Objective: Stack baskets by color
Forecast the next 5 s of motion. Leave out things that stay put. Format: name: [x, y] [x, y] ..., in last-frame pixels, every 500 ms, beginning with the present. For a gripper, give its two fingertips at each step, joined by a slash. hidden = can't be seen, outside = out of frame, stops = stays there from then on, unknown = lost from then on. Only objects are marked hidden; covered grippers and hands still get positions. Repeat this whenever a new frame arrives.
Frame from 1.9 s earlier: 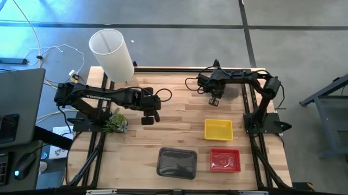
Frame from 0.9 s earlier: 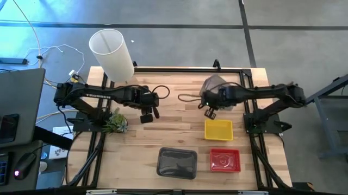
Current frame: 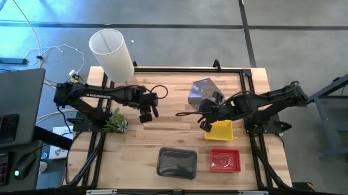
translucent gray basket: [206, 95] [198, 97] [192, 105] [187, 124] [183, 133] [181, 138] [180, 142] [182, 146] [181, 150] [183, 149] [185, 144]
dark gray basket: [177, 163] [177, 163] [177, 163] [177, 163] [177, 163] [177, 163] [177, 163] [177, 163] [177, 163] [180, 158] [185, 149]
robot's left gripper: [148, 103]/[149, 108] [140, 105]/[141, 109] [137, 105]/[139, 109] [137, 105]/[139, 109] [137, 105]/[139, 109] [137, 105]/[139, 109] [138, 109]/[139, 113] [138, 109]/[139, 113] [138, 112]/[139, 116] stops
robot's right gripper: [200, 110]/[200, 110] [192, 112]/[192, 112] [188, 122]/[188, 122] [184, 142]/[184, 142] [182, 152]/[182, 152] [180, 157]/[180, 157] [180, 161]/[180, 161] [182, 163]/[182, 163] [179, 171]/[179, 171] [181, 167]/[181, 167] [183, 154]/[183, 154]

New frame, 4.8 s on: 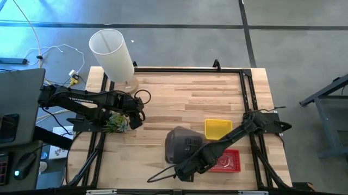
translucent gray basket: [184, 145] [186, 140] [188, 135] [190, 133] stops
dark gray basket: [184, 151] [186, 145] [188, 139] [190, 136] [192, 133] stops
robot's left gripper: [138, 112]/[140, 116] [138, 112]/[140, 116] [138, 112]/[140, 116] [138, 112]/[140, 116] [138, 112]/[140, 116] [138, 112]/[140, 115] [138, 111]/[140, 115] [139, 111]/[140, 115] [149, 115]/[149, 120] [142, 120]/[142, 124] [138, 124]/[136, 128]
robot's right gripper: [182, 159]/[182, 159] [184, 150]/[184, 150] [186, 148]/[186, 148] [190, 145]/[190, 145] [191, 144]/[191, 144] [192, 144]/[192, 144] [192, 146]/[192, 143] [185, 148]/[186, 141] [184, 135]/[184, 128] [184, 124]/[184, 118] [184, 124]/[184, 117]

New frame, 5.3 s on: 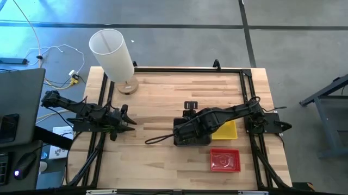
robot's right gripper: [184, 124]/[184, 117] [188, 117]/[189, 109] [209, 103]/[212, 96] [217, 105]/[219, 98] [218, 114]/[218, 107] [219, 118]/[218, 112] [219, 121]/[218, 115] stops

